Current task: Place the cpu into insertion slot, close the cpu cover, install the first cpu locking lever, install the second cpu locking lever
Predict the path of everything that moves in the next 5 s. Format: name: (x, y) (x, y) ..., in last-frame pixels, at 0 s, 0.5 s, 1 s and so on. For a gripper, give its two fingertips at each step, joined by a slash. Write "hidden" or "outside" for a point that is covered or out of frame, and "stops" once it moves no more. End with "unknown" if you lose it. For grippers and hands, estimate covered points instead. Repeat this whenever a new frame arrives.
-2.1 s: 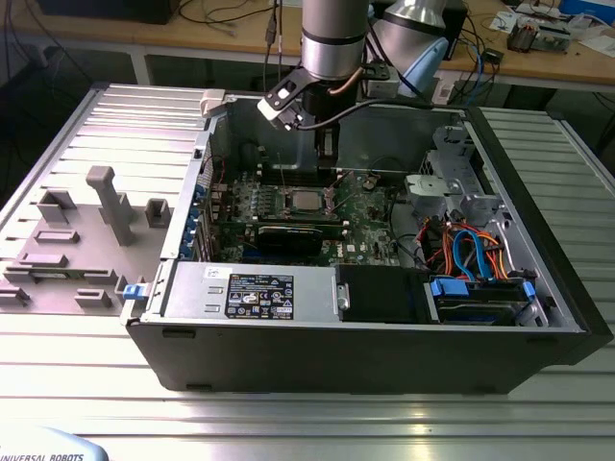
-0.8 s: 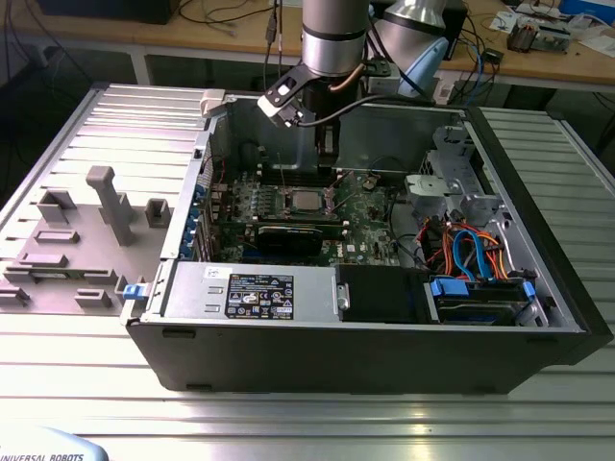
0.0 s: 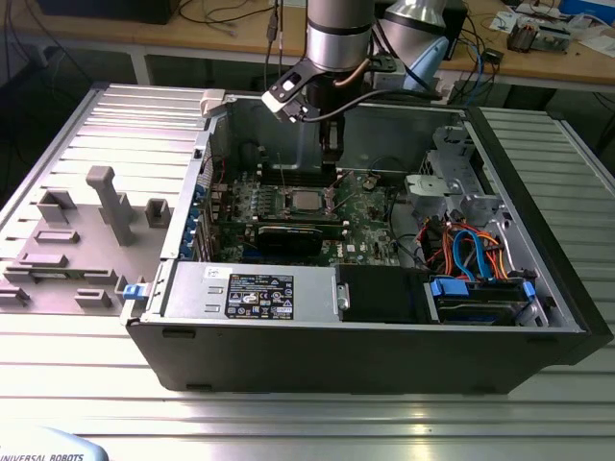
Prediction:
gripper: (327, 172)/(327, 172) (333, 172)/(332, 172) (337, 173)/(337, 172) (340, 173)/(340, 173) (343, 173)/(343, 173) (344, 173)/(344, 173) (346, 173)/(346, 173) (348, 173)/(348, 173) stops

